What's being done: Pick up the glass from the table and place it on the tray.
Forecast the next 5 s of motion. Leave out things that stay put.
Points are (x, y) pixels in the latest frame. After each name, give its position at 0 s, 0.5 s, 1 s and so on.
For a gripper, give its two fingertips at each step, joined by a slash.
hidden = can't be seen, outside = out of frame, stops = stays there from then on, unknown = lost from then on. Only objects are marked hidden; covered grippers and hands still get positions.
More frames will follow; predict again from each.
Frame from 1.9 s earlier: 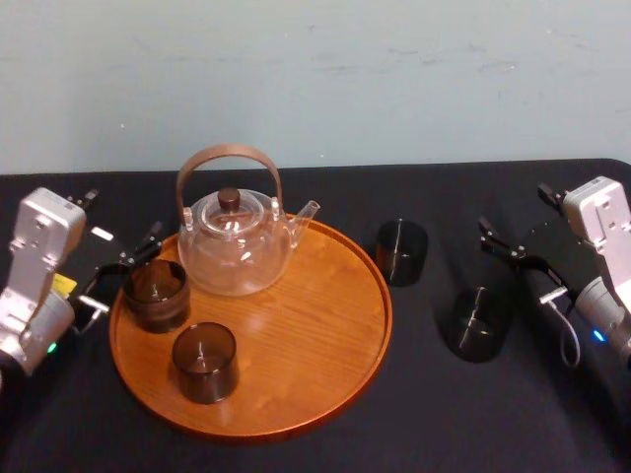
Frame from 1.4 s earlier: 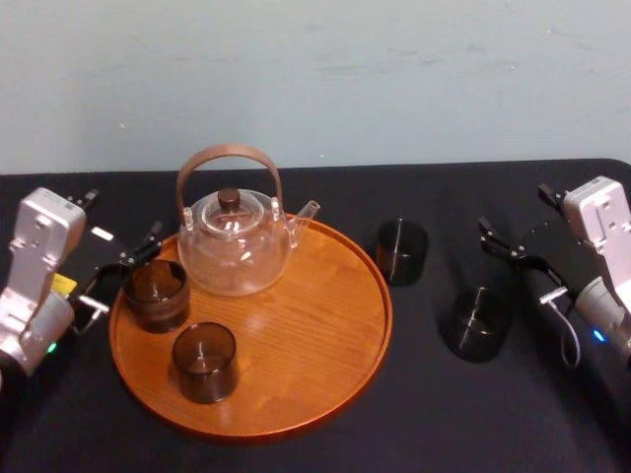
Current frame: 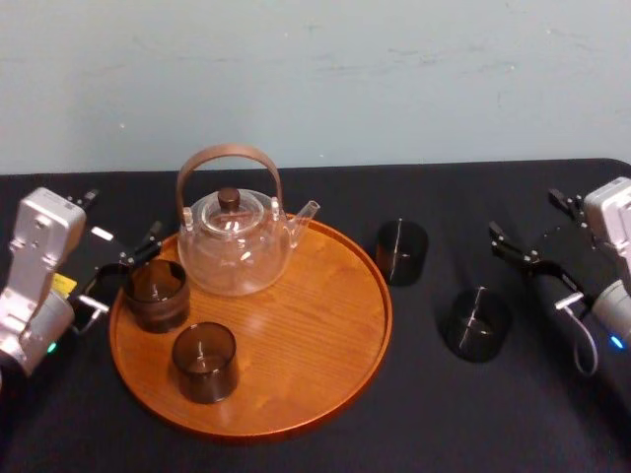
robot's right gripper: (496, 222)/(552, 193) (513, 235)/(570, 205) (511, 279)/(563, 245) (500, 317)/(548, 281) (490, 347)/(535, 308) (485, 345)/(530, 310) (474, 338)/(519, 306) (467, 328)/(512, 298) (462, 325)/(506, 294) stops

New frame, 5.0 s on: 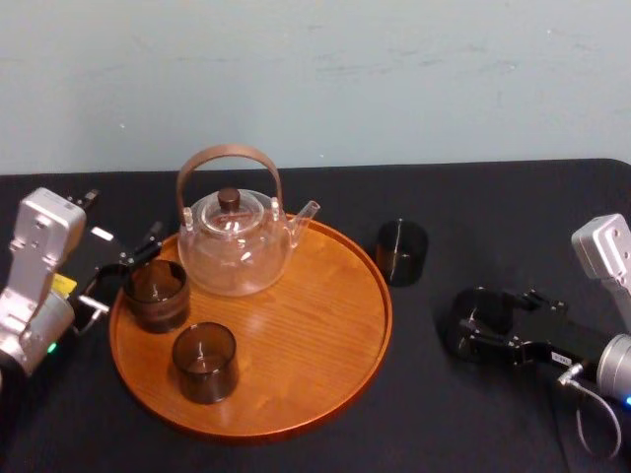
smoky brown glass cup: (478, 324) (459, 293) (441, 262) (383, 278) (327, 300) (315, 325) (314, 339) (315, 347) (317, 353) (317, 355) (318, 358)
robot's right gripper: (465, 322)/(504, 295) (464, 290)/(503, 262) (427, 263)/(464, 228) (361, 275)/(393, 234) (314, 304)/(342, 259) (302, 330)/(328, 285) (303, 341)/(329, 298) (304, 350)/(330, 308) (305, 355)/(331, 313) stops

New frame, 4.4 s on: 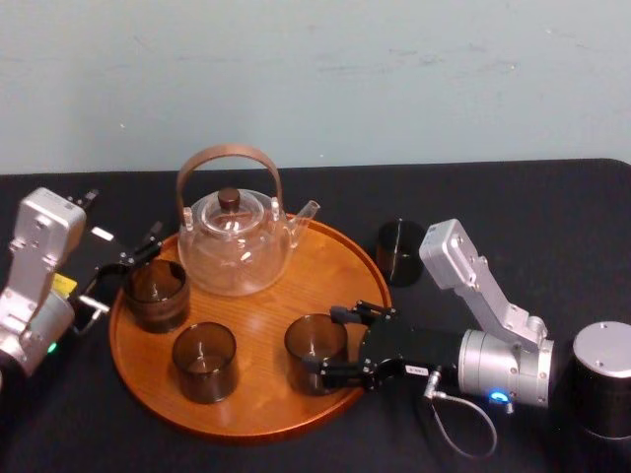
robot's right gripper: (305, 355)/(331, 314) (304, 358)/(333, 310) (304, 358)/(333, 311) (333, 350)/(361, 303) (390, 337)/(421, 292) (418, 287)/(459, 255) (413, 265)/(458, 240) (406, 258)/(452, 235) (399, 252)/(445, 230) (394, 252)/(439, 230) (385, 252)/(429, 229)

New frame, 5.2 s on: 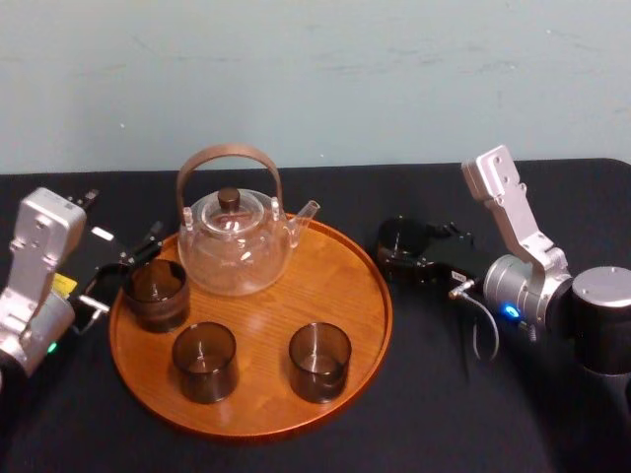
smoky brown glass cup: (402, 250) (400, 250) (399, 251) (400, 250) (403, 246) (414, 222) (406, 201) (365, 226) (328, 257) (329, 266) (332, 273)
robot's right gripper: (384, 250)/(428, 227) (378, 248)/(422, 225) (378, 249)/(422, 226) (381, 247)/(419, 227) (383, 246)/(422, 226) (401, 219)/(441, 198) (393, 196)/(433, 170) (347, 219)/(383, 186) (313, 263)/(343, 226) (316, 270)/(346, 235) (320, 276)/(350, 243)

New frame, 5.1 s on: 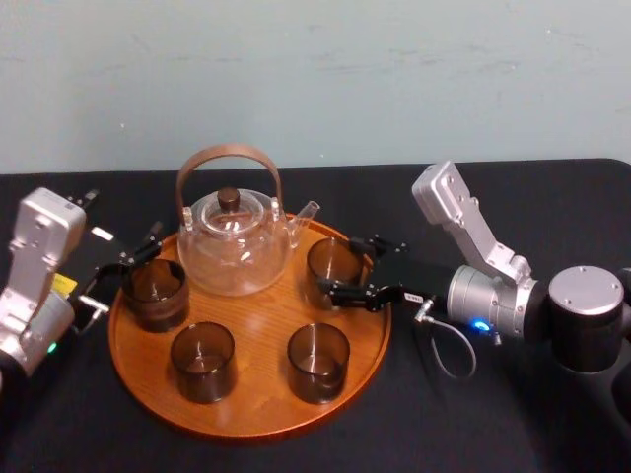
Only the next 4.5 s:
robot's right gripper: (320, 278)/(350, 244) (322, 284)/(352, 251) (323, 285)/(354, 251) (322, 287)/(356, 249) (324, 287)/(358, 249) (354, 290)/(386, 248) (404, 265)/(441, 223) (444, 216)/(496, 190) (449, 221)/(502, 199) (448, 221)/(501, 198)

